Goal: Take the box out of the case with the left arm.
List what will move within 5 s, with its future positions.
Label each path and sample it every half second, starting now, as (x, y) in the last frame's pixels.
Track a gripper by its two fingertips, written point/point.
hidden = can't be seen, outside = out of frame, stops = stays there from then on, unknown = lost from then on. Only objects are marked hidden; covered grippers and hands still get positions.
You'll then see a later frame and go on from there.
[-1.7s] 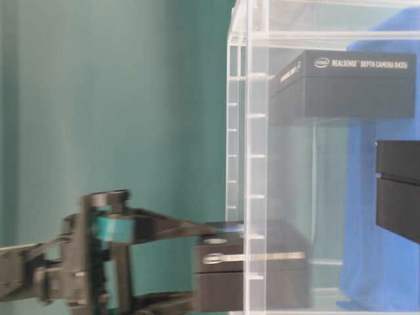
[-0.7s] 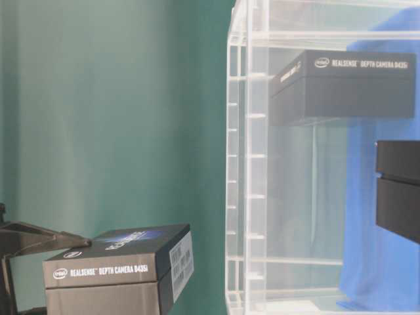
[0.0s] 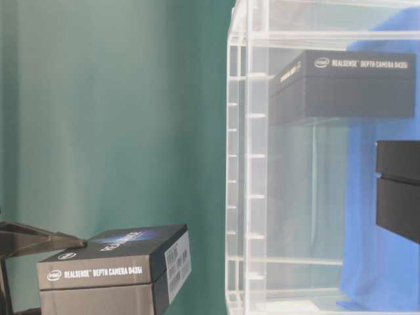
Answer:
black RealSense camera box: (114, 278) (112, 279) (109, 279) (106, 280) (113, 293) (120, 306) (246, 311) (344, 309) (395, 307) stops
robot's left gripper: (85, 299)/(77, 248) (85, 299)/(77, 248) (85, 299)/(77, 248) (78, 304)/(69, 248) outside/(25, 291) outside outside outside outside outside outside

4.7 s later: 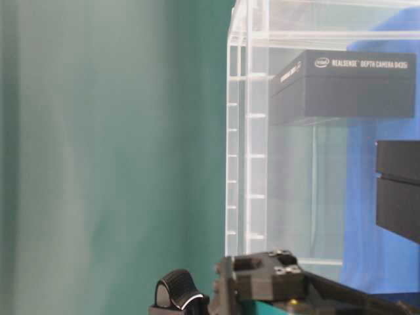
robot's left gripper: outside outside/(404, 295) outside outside outside outside outside outside outside outside outside

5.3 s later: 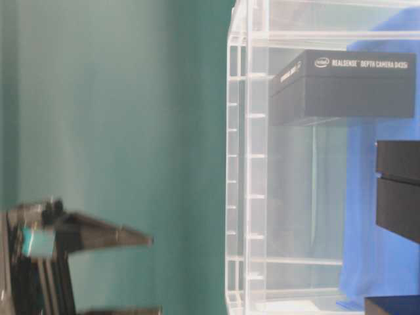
robot's left gripper: outside/(144, 240) (169, 210)/(156, 136) (195, 135)/(179, 59) (203, 119)/(189, 41) (224, 125)/(214, 48) (229, 128)/(220, 51) (231, 130)/(222, 53) (242, 131)/(233, 57) (268, 129)/(256, 56) (283, 131)/(272, 59) (297, 138)/(288, 66)

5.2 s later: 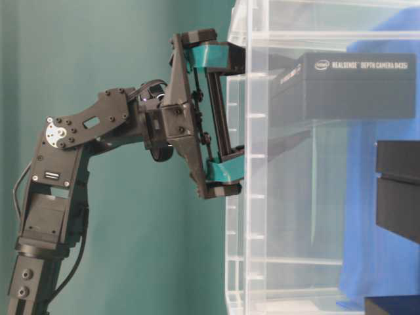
black RealSense camera box: (343, 89) (343, 97) (320, 103) (266, 106) (212, 110) (141, 114) (135, 116) (135, 115) (133, 114) (134, 114) (133, 110)
robot's left gripper: (305, 140)/(296, 68) (311, 145)/(303, 73) (309, 128)/(303, 79) (267, 143)/(261, 94) (184, 141)/(175, 91) (128, 144)/(116, 94) (123, 146)/(111, 96) stops

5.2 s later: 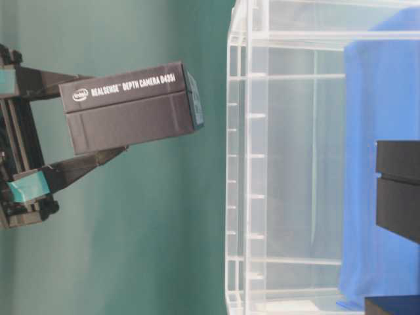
black RealSense camera box: (132, 108) (110, 77) (107, 57) (163, 45) (333, 56) (375, 56) (385, 54) (393, 67) (400, 66) (404, 60) (405, 56)
robot's left gripper: (120, 142)/(107, 89) (100, 130)/(81, 56) (74, 140)/(50, 42) (159, 114)/(135, 15) (330, 121)/(309, 25) (374, 98)/(352, 7) (386, 102)/(365, 7) outside/(408, 23) outside outside outside

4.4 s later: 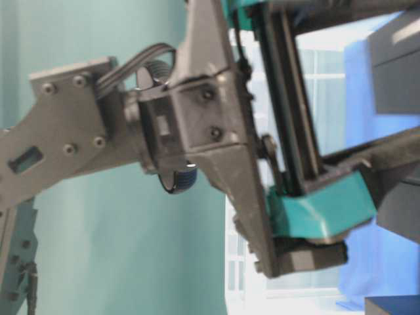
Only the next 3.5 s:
robot's left gripper: outside outside (286, 96)/outside (154, 96)/outside (131, 162)/(89, 32) outside/(93, 292) outside outside

